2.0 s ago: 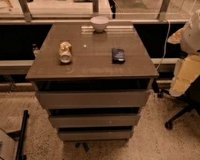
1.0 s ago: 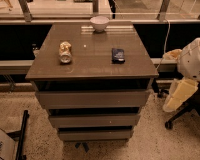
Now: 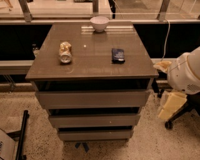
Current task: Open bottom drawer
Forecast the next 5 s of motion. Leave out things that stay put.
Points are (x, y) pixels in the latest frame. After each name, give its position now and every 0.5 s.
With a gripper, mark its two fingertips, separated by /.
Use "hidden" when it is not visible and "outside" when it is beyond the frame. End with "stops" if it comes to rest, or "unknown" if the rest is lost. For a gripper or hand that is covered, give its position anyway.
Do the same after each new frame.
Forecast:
robot gripper with yellow fingers: (154, 66)/(160, 120) (148, 79)/(152, 132) (145, 91)/(148, 140) (145, 101)/(146, 147) (144, 105)/(146, 149) (138, 108)/(136, 150) (129, 109)/(126, 149) (125, 111)/(121, 148) (126, 112)/(119, 149) (125, 116)/(115, 150) (125, 120)/(113, 151)

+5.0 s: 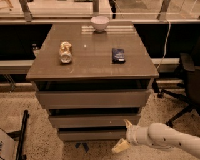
robot gripper with yellow fingers: (125, 120)/(113, 151) (125, 123)/(112, 151) (124, 126)/(111, 151) (123, 127)/(110, 149) (123, 127)/(110, 147) (123, 127)/(110, 145) (123, 126)/(111, 141) (121, 127)/(107, 140) (119, 127)/(107, 137) (116, 128)/(109, 135) (113, 133)/(111, 139)

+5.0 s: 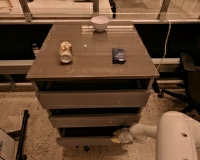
grey bottom drawer: (95, 137) (95, 138) (95, 138) (95, 138) (95, 139) (95, 139) (95, 139) (95, 140) (95, 140) (95, 141) (95, 145)
robot gripper with yellow fingers: (113, 133)/(111, 139) (118, 132)/(110, 147) (118, 132)/(110, 151) (116, 133)/(110, 148) (114, 135)/(110, 145) (113, 137)/(111, 145) (113, 137)/(110, 145) (113, 137)/(110, 149) (114, 138)/(110, 153) (114, 139)/(111, 157) (115, 145)/(112, 159)

